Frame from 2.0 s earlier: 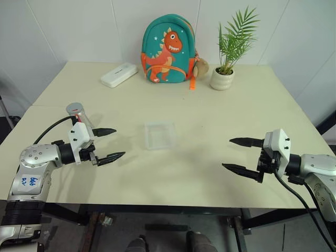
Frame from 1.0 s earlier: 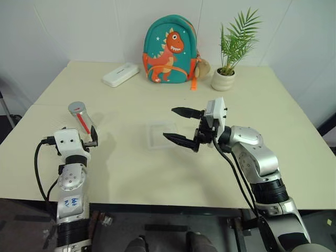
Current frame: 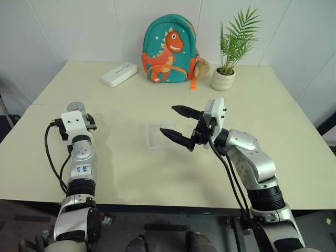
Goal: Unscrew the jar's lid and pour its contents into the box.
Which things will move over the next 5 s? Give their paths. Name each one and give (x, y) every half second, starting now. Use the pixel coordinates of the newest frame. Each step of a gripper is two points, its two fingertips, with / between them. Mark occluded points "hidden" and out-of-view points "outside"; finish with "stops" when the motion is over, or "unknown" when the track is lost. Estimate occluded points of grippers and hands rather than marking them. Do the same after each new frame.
silver jar with red stripe: (83, 120) (97, 120) (116, 119) (136, 128) (142, 130) (148, 131) (151, 135) (155, 152) (155, 152) (156, 151) (155, 149)
gray lid with red mark: (76, 109) (92, 108) (113, 108) (135, 116) (141, 117) (147, 118) (150, 122) (155, 137) (155, 136) stops
left gripper: (68, 115)/(88, 113) (87, 114)/(106, 116) (112, 112)/(126, 118) (138, 117)/(147, 130) (144, 119)/(152, 132) (150, 121)/(157, 134) (154, 126)/(161, 139) (163, 142)/(167, 157) (163, 142)/(167, 158) (164, 140)/(167, 156) (163, 138)/(166, 153)
right gripper: (171, 107)/(160, 129) (171, 106)/(159, 127) (173, 104)/(160, 125) (169, 100)/(155, 121) (163, 105)/(150, 123) (157, 110)/(145, 125) (154, 115)/(145, 129) (157, 127)/(154, 147) (154, 126)/(152, 147) (146, 121)/(143, 145) (141, 116)/(135, 140)

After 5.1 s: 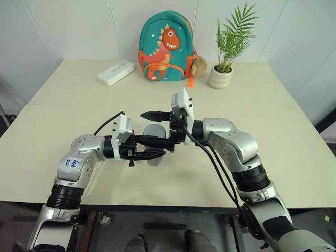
silver jar with red stripe: (154, 149) (151, 147) (151, 147) (151, 147) (151, 144) (151, 145) (152, 144) (153, 141) stops
gray lid with red mark: (154, 133) (150, 132) (150, 132) (150, 131) (150, 129) (150, 130) (150, 129) (152, 126) (151, 124) (152, 125) (153, 121)
left gripper: (162, 138)/(166, 152) (158, 137)/(163, 151) (158, 137)/(163, 151) (158, 137)/(163, 150) (158, 134)/(162, 148) (158, 135)/(163, 149) (158, 134)/(163, 148) (159, 131)/(165, 144) stops
right gripper: (140, 115)/(133, 139) (182, 107)/(174, 126) (166, 112)/(158, 132) (148, 113)/(138, 136) (155, 112)/(150, 134) (167, 112)/(162, 132) (139, 116)/(133, 140) (147, 111)/(143, 135) (157, 112)/(154, 135) (156, 117)/(154, 142) (150, 108)/(145, 130)

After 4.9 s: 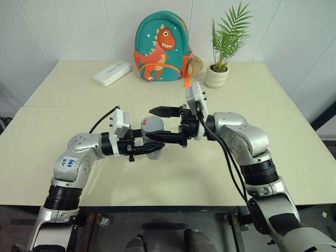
silver jar with red stripe: (153, 141) (153, 141) (151, 140) (146, 139) (138, 112) (135, 100) (143, 92) (143, 93) (135, 96) (96, 111) (69, 123)
gray lid with red mark: (152, 125) (157, 105) (178, 101) (215, 138) (211, 147) (214, 149) (214, 149) (214, 149) (214, 149) (212, 148) (211, 148)
small brown pellet: hidden hidden hidden hidden hidden hidden hidden (156, 131) (158, 144) stops
small brown pellet: hidden hidden hidden hidden hidden hidden hidden (160, 120) (165, 140) stops
left gripper: (159, 131)/(165, 144) (159, 132)/(165, 146) (158, 133)/(163, 146) (152, 131)/(159, 143) (141, 107)/(151, 115) (132, 97)/(145, 106) (143, 89)/(154, 91) (144, 91)/(153, 88) (136, 94)/(144, 89) (91, 108)/(104, 105) (61, 120)/(79, 120)
right gripper: (149, 111)/(144, 134) (152, 96)/(148, 111) (172, 94)/(167, 104) (216, 131)/(205, 138) (214, 118)/(200, 130) (196, 116)/(184, 134) (197, 121)/(185, 137) (196, 125)/(184, 140) (196, 129)/(184, 143) (195, 126)/(183, 140) (194, 124)/(183, 139)

